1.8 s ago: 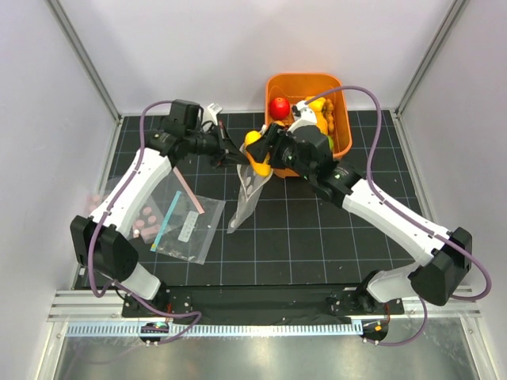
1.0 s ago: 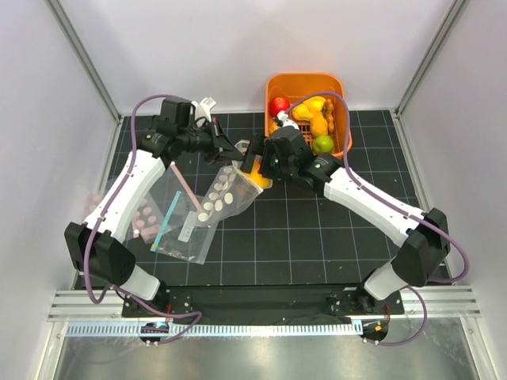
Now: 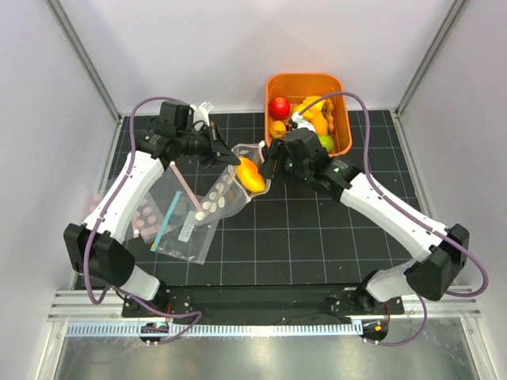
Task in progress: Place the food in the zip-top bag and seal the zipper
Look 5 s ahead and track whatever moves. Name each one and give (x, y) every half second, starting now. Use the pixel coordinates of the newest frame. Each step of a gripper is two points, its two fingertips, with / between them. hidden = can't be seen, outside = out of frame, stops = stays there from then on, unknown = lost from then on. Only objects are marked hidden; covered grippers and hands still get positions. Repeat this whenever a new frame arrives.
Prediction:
clear zip-top bag with white dots: (232, 184) (230, 183) (227, 181) (230, 180) (237, 181) (229, 181) (216, 181) stops
orange-yellow mango: (250, 175) (249, 174) (247, 173) (247, 174) (240, 193) (228, 202) (214, 206) stops
robot's left gripper: (240, 162)/(240, 162) (239, 160)/(239, 160) (240, 158)/(240, 158) (240, 156)/(240, 156) (220, 160)/(220, 160) (199, 158)/(199, 158) (199, 169)/(199, 169) (202, 167)/(202, 167) (206, 167)/(206, 167) stops
robot's right gripper: (260, 171)/(276, 174) (263, 177)/(270, 178) (260, 180)/(268, 181) (263, 180)/(263, 180) (274, 165)/(274, 165) (256, 176)/(271, 176) (276, 139)/(295, 145) (282, 123)/(303, 132) (274, 131)/(293, 140) (274, 123)/(284, 129) (273, 126)/(290, 136)

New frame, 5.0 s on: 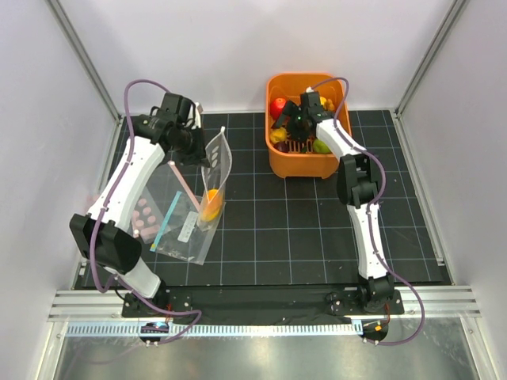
clear zip-top bag with white dots: (215, 177) (224, 173) (224, 174) (226, 175) (226, 179) (227, 182) (225, 180) (224, 179) (222, 182) (224, 180) (226, 178)
orange-yellow mango: (212, 204) (221, 201) (225, 202) (226, 202) (222, 204) (217, 206) (220, 208) (219, 209) (218, 212) (220, 211) (222, 208)
small round orange fruit: (278, 135) (284, 136) (289, 114) (235, 139) (225, 167) (220, 193) (223, 198) (223, 197) (223, 201) (223, 199) (226, 197)
orange-yellow mango: hidden (319, 127) (319, 127) (319, 127) (319, 127) (319, 127) (319, 127) (319, 127) (319, 127) hidden (318, 116)
robot's left gripper: (209, 165)/(209, 165) (215, 158)/(215, 158) (216, 161)/(216, 161) (217, 163)/(217, 163) (218, 167)/(218, 167) (219, 166)/(219, 166) (218, 169)/(218, 169) (217, 169)/(217, 169) (216, 174)/(216, 174) (217, 170)/(217, 170) (218, 169)/(218, 169)
robot's right gripper: (273, 128)/(290, 138) (281, 131)/(292, 139) (286, 108)/(297, 117) (234, 135)/(245, 138) (224, 157)/(237, 159) (223, 159)/(246, 162) (280, 125)/(301, 134) (302, 127)/(327, 134) (311, 126)/(335, 131) (310, 131)/(332, 135) (311, 123)/(329, 128)

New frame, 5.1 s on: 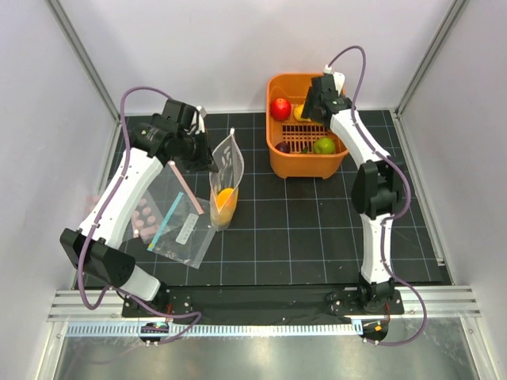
clear zip-top bag with white dots: (226, 179) (227, 178) (229, 177) (232, 179) (235, 179) (240, 174) (237, 172) (238, 170) (237, 169) (235, 171) (234, 172)
orange-yellow mango: (318, 113) (280, 130) (243, 147) (236, 158) (232, 178) (238, 183) (236, 183) (237, 181) (236, 180) (235, 184) (233, 185)
yellow pear: (304, 112) hidden hidden (304, 112) (304, 112) hidden (304, 112) (310, 130) stops
red tomato: (280, 109) hidden hidden (280, 109) (280, 109) (280, 109) (280, 109) (286, 124) stops
orange plastic basket: (308, 125) (308, 125) (308, 125) (308, 125) (308, 125) (308, 125) (308, 125) (313, 144) stops
green lime: (324, 146) hidden hidden hidden hidden (324, 146) (324, 146) hidden (329, 165) stops
dark purple plum: (282, 148) hidden hidden hidden hidden (282, 148) (282, 148) (285, 167) stops
green chili pepper: (303, 151) hidden hidden hidden hidden (303, 151) (303, 151) (305, 171) stops
yellow bell pepper: hidden hidden (314, 105) (314, 105) (314, 105) hidden (314, 105) (321, 122) hidden hidden hidden
tan ginger root: hidden hidden (331, 116) (331, 116) (331, 116) hidden hidden hidden (339, 140) stops
robot's left gripper: (217, 170)/(217, 170) (217, 168)/(217, 168) (221, 164)/(221, 164) (223, 161)/(223, 161) (226, 161)/(226, 161) (229, 159)/(229, 159) (228, 159)/(228, 159) (228, 156)/(228, 156) (228, 156)/(228, 156) (227, 163)/(227, 163) (227, 163)/(227, 163)
robot's right gripper: (308, 116)/(326, 120) (265, 110)/(285, 111) (234, 155)/(250, 154) (225, 167)/(242, 169) (224, 163)/(248, 165) (258, 135)/(280, 137) (291, 142)/(310, 146) (306, 177)/(327, 180) (301, 141)/(324, 145) (299, 127)/(321, 131) (299, 133)/(319, 134)

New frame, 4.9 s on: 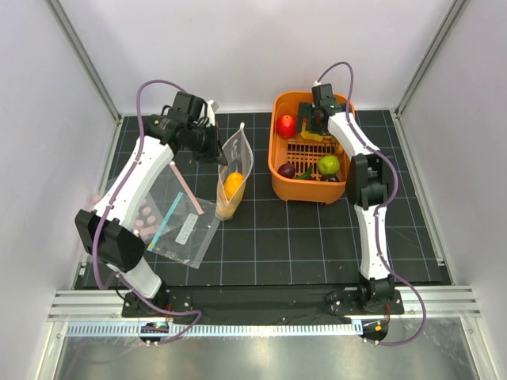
yellow pear: (311, 132) (311, 132) hidden hidden (311, 123) (311, 129) (311, 135) (311, 134) (311, 134) (311, 133) (304, 123)
red tomato: (287, 126) (287, 126) (289, 122) (290, 122) (290, 122) (290, 134) (291, 147) stops
robot's right gripper: (298, 132)/(320, 134) (302, 131)/(318, 131) (303, 132)/(321, 133) (304, 130)/(323, 131) (302, 107)/(324, 110) (297, 119)/(313, 126) (301, 125)/(320, 133) (302, 131)/(323, 137) (301, 129)/(323, 133) (303, 129)/(316, 131) (300, 122)/(313, 126)

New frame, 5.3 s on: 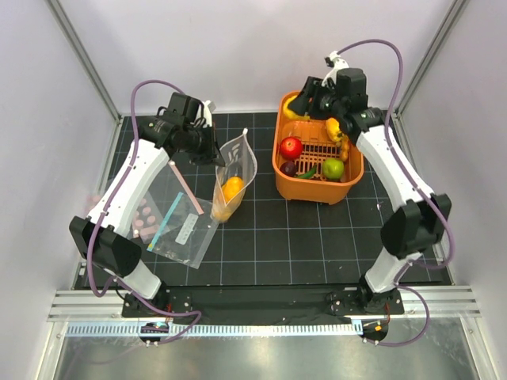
clear zip-top bag with white dots: (234, 177) (235, 178) (235, 176) (237, 175) (242, 176) (241, 176) (240, 177) (240, 176) stops
small round orange fruit: (227, 195) (227, 196) (225, 189) (225, 185) (231, 186) (229, 185) (227, 187) (226, 186) (228, 187) stops
orange-yellow mango: (234, 188) (235, 187) (235, 183) (238, 180) (243, 183) (241, 183) (240, 185) (240, 184) (242, 183) stops
yellow pear: (295, 108) (245, 135) (240, 169) (239, 197) (243, 199) (241, 199) (239, 201) (239, 200) (241, 199) stops
red tomato: (291, 148) (291, 148) (291, 148) (291, 148) (291, 148) (291, 148) (291, 144) (292, 139) (292, 135) (292, 135) (294, 124)
robot's left gripper: (224, 164)/(224, 164) (227, 162)/(227, 162) (232, 158)/(232, 158) (231, 155)/(231, 155) (229, 158)/(229, 158) (229, 158)/(229, 158) (229, 159)/(229, 159) (229, 158)/(229, 158) (229, 158)/(229, 158) (232, 156)/(232, 156) (234, 156)/(234, 156)
robot's right gripper: (289, 107)/(302, 109) (244, 135)/(251, 132) (236, 148)/(243, 146) (245, 147)/(262, 144) (276, 131)/(300, 134) (283, 143)/(307, 148) (284, 153)/(303, 156) (288, 136)/(312, 139) (287, 127)/(309, 133) (284, 132)/(301, 138) (287, 125)/(305, 130)

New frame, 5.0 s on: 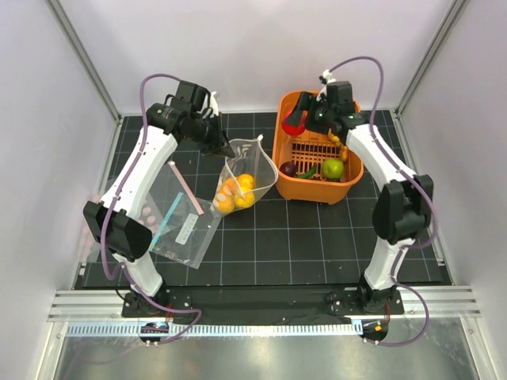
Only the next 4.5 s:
clear zip-top bag with white dots: (244, 175) (248, 174) (249, 181) (250, 188) (251, 178) (264, 178) (255, 179) (245, 175) (243, 187) (242, 187)
orange-yellow mango: (224, 203) (230, 202) (229, 209) (229, 216) (230, 206) (275, 209) (260, 215) (239, 215) (229, 227) (220, 217)
small round orange fruit: (231, 187) (236, 184) (236, 191) (236, 197) (236, 189) (265, 195) (254, 203) (238, 202) (235, 201) (228, 195)
orange-yellow mango: (245, 183) (249, 181) (248, 185) (247, 190) (249, 178) (264, 179) (250, 173) (236, 168) (232, 180) (238, 176)
yellow pear: (244, 197) (249, 196) (248, 203) (248, 210) (249, 201) (278, 193) (264, 188) (246, 185) (243, 199) (242, 197)
red tomato: (294, 123) (277, 127) (266, 158) (255, 189) (256, 181) (263, 182) (249, 194) (238, 197) (236, 209) (232, 205)
robot's left gripper: (234, 155)/(234, 155) (238, 156)/(238, 156) (240, 157)/(240, 157) (242, 165)/(242, 165) (243, 156)/(243, 156) (239, 169)/(239, 169) (224, 156)/(224, 156) (227, 167)/(227, 167) stops
robot's right gripper: (287, 123)/(305, 127) (274, 130)/(289, 128) (256, 165)/(273, 160) (266, 170)/(287, 167) (277, 183)/(292, 182) (280, 154)/(280, 154) (283, 171)/(283, 171) (265, 170)/(265, 170) (257, 185)/(275, 181) (289, 146)/(310, 145)

